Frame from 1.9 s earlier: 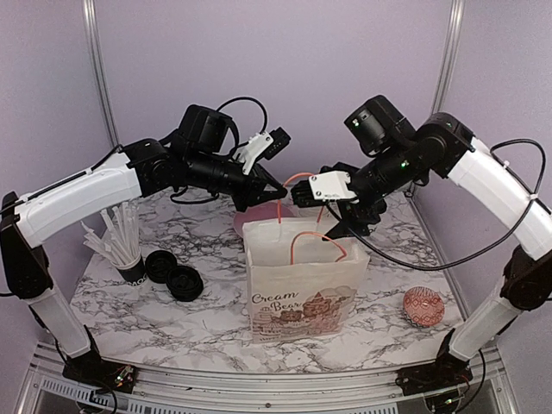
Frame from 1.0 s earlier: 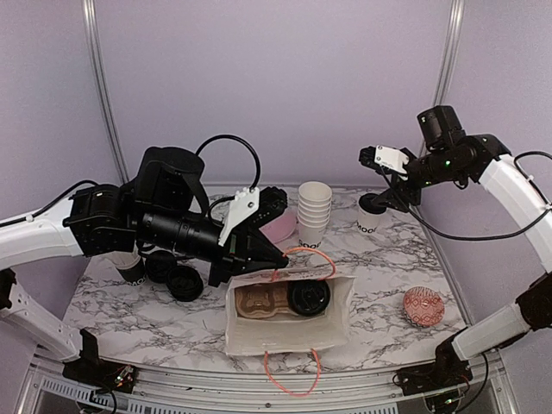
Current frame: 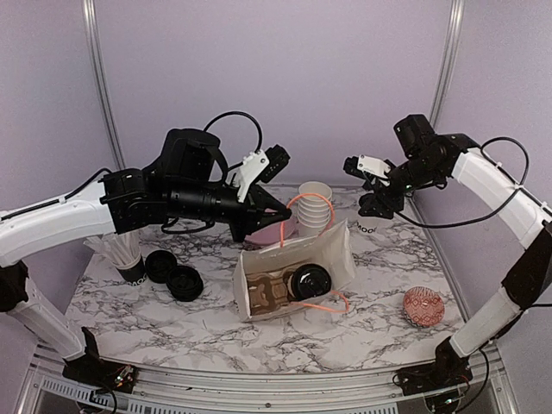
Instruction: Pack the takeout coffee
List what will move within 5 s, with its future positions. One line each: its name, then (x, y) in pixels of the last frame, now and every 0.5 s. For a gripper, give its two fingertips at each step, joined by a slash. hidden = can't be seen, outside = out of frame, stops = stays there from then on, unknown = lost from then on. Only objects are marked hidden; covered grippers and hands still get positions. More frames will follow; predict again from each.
white paper bag with orange handles: (294, 273) (284, 262) (280, 259) (280, 259) (280, 259) (280, 259) (280, 259) (280, 259) (280, 259) (281, 257) (294, 258)
white coffee cup with black lid: (370, 215) (370, 215) (370, 215) (370, 215) (370, 215) (372, 218) (370, 254) (353, 300) (300, 336) (266, 335) (269, 346)
robot's left gripper: (289, 214)/(289, 215) (268, 192)/(271, 195) (252, 171)/(273, 183) (246, 159)/(267, 171) (244, 162)/(265, 173) (237, 157)/(258, 168) (221, 157)/(243, 169) (197, 160)/(221, 172) (186, 178)/(210, 191) (173, 206)/(193, 221) (220, 277)/(225, 310)
robot's right gripper: (361, 213)/(365, 189) (364, 210)/(375, 192) (367, 203)/(384, 191) (363, 201)/(379, 192) (364, 204)/(380, 196) (366, 205)/(381, 199) (365, 235)/(376, 219) (371, 292)/(367, 264) (305, 349)/(288, 322) (269, 343)/(250, 308) (302, 342)/(271, 297)

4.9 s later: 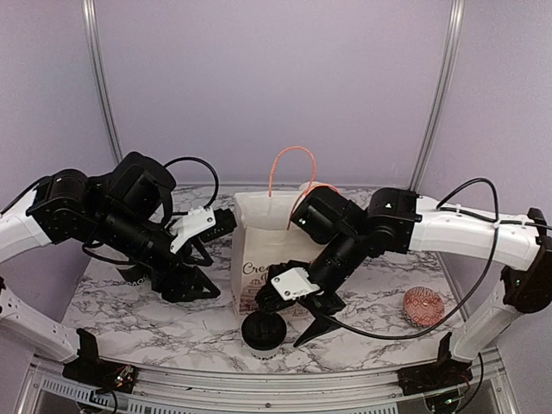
white paper bag with orange handles: (281, 254) (345, 278) (346, 276) (333, 281) (323, 285) (323, 285) (323, 286) (322, 289) stops
white coffee cup with black lid: (264, 335) (290, 390) (305, 391) (306, 392) (308, 389) (310, 384) (306, 375) (272, 346) (248, 303) (232, 275) (234, 275)
robot's left gripper: (210, 264)/(218, 294) (242, 302)/(242, 335) (262, 332)/(257, 367) (282, 348)/(269, 388) (300, 357)/(285, 394) (309, 360)/(293, 394) (298, 357)/(287, 386) (248, 333)/(248, 364) (220, 282)/(233, 310) stops
robot's right gripper: (295, 345)/(264, 303) (311, 328)/(284, 284) (314, 331)/(287, 288) (313, 304)/(285, 254) (312, 298)/(284, 246) (313, 294)/(286, 242) (308, 288)/(283, 237) (288, 277)/(259, 227) (261, 273)/(248, 229) (253, 283)/(241, 244) (257, 281)/(242, 240)

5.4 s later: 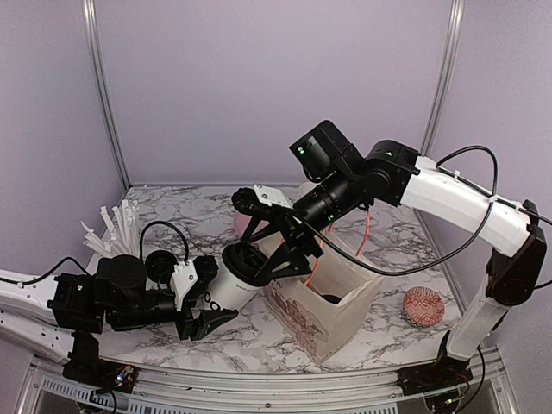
white paper bag with orange handles: (322, 292) (322, 292) (320, 293) (321, 294) (329, 291) (352, 279) (366, 272) stops
white coffee cup with black lid: (237, 278) (236, 278) (237, 282) (237, 304) (245, 319) (258, 294) (261, 260) (256, 235) (235, 265) (242, 332) (249, 342)
white coffee cup with black lid: (326, 315) (326, 315) (325, 315) (326, 318) (338, 315) hidden hidden hidden hidden hidden hidden
robot's left gripper: (224, 285)/(237, 313) (223, 284)/(236, 313) (215, 272)/(237, 312) (175, 245)/(199, 283) (151, 218)/(183, 248) (176, 213)/(209, 246) (181, 214)/(213, 245) (174, 212)/(206, 241) (164, 209)/(199, 235) (130, 203)/(167, 222) (140, 211)/(176, 233)
robot's right gripper: (257, 280)/(244, 242) (255, 278)/(244, 244) (255, 276)/(247, 245) (249, 303)/(237, 268) (260, 326)/(243, 294) (285, 272)/(271, 238) (289, 276)/(269, 243) (281, 250)/(270, 214) (259, 264)/(246, 221) (251, 341)/(233, 310) (256, 353)/(235, 314)

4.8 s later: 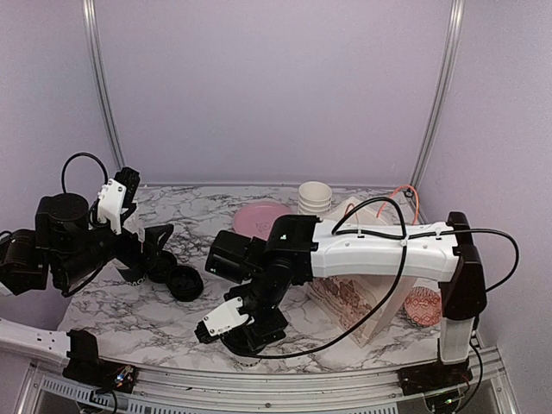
white coffee cup with black lid: (248, 341) (251, 343) (252, 344) (252, 344) (252, 343) (252, 343) (251, 338) (250, 331) (249, 326) stops
robot's left gripper: (135, 207)/(172, 228) (184, 246)/(208, 277) (226, 293)/(234, 331) (247, 313)/(246, 352) (252, 319)/(249, 356) (252, 324)/(249, 355) (248, 315)/(247, 347) (246, 307)/(246, 339) (244, 303)/(245, 335) stops
robot's right gripper: (254, 349)/(237, 319) (258, 335)/(233, 290) (312, 207)/(302, 152) (334, 196)/(327, 144) (336, 195)/(330, 142) (334, 187)/(334, 138) (379, 178)/(394, 153) (393, 197)/(402, 169) (394, 232)/(402, 206) (413, 207)/(419, 171) (398, 236)/(406, 209)

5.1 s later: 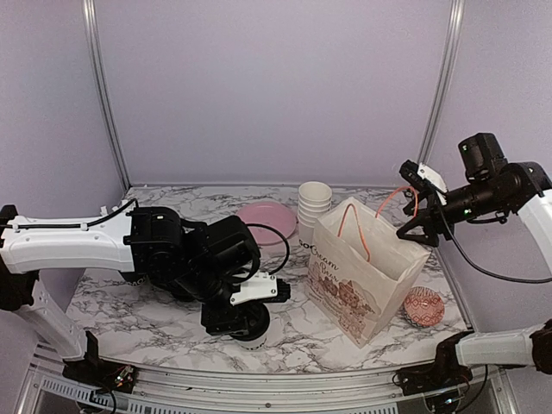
white paper bag with orange handles: (366, 272) (364, 270) (359, 274) (354, 273) (357, 274) (359, 274) (358, 278) (359, 286) (363, 305) (359, 310) (355, 320)
white coffee cup with black lid: (249, 326) (246, 300) (255, 220) (302, 216) (320, 216) (335, 240) (335, 266) hidden hidden hidden hidden
white coffee cup with black lid: hidden hidden (368, 293) (363, 291) (368, 288) (370, 287) (372, 289) (373, 296) (373, 308) (371, 312) (367, 317)
robot's left gripper: (244, 302)/(246, 333) (238, 277)/(242, 309) (232, 194)/(246, 230) (281, 192)/(292, 232) (297, 174)/(308, 218) (325, 217)/(331, 257) (330, 233)/(334, 273) (331, 263)/(332, 306) (329, 278)/(330, 322) (319, 279)/(320, 320) (320, 285)/(316, 324)
robot's right gripper: (398, 234)/(405, 212) (389, 228)/(390, 226) (372, 227)/(372, 227) (369, 227)/(369, 226) (365, 226)/(365, 225) (364, 224)/(364, 222) (373, 216)/(371, 201) (381, 183)/(383, 164) (361, 226)/(365, 213) (357, 237)/(362, 224) (351, 250)/(355, 240)

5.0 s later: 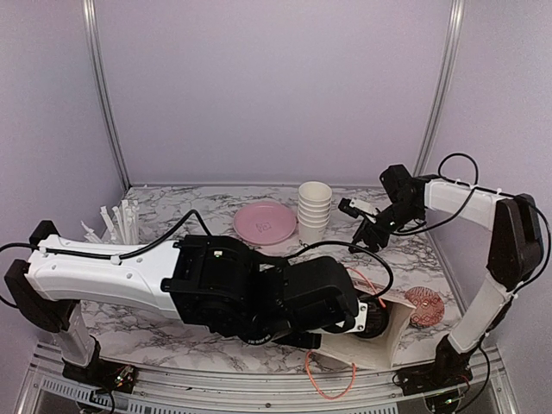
white paper bag with orange handles: (355, 320) (354, 320) (354, 320) (352, 314) (341, 314) (336, 316) (332, 315) (329, 311) (325, 310) (315, 313) (309, 312)
white coffee cup with black lid: (367, 317) (367, 318) (367, 318) (366, 316) (361, 318) (358, 319) (355, 318) (352, 315) (350, 314) (338, 324) (329, 329)
brown cardboard cup carrier: hidden hidden hidden (342, 308) (339, 308) (337, 309) (335, 307) (333, 305) (331, 304) (320, 313) (312, 316)
robot's left gripper: (320, 285)/(316, 324) (325, 294)/(318, 332) (324, 286)/(317, 322) (324, 285)/(317, 318) (323, 278)/(316, 311) (325, 283)/(318, 315) (320, 279)/(315, 312) (321, 273)/(317, 306) (319, 271)/(314, 303) (305, 280)/(300, 313) (295, 282)/(290, 315)
robot's right gripper: (351, 250)/(355, 240) (346, 263)/(350, 254) (344, 271)/(347, 263) (342, 278)/(344, 273) (340, 283)/(342, 278) (338, 279)/(338, 276) (338, 268)/(339, 265) (336, 276)/(337, 274) (332, 282)/(332, 281) (325, 293)/(323, 292) (322, 298)/(319, 296)

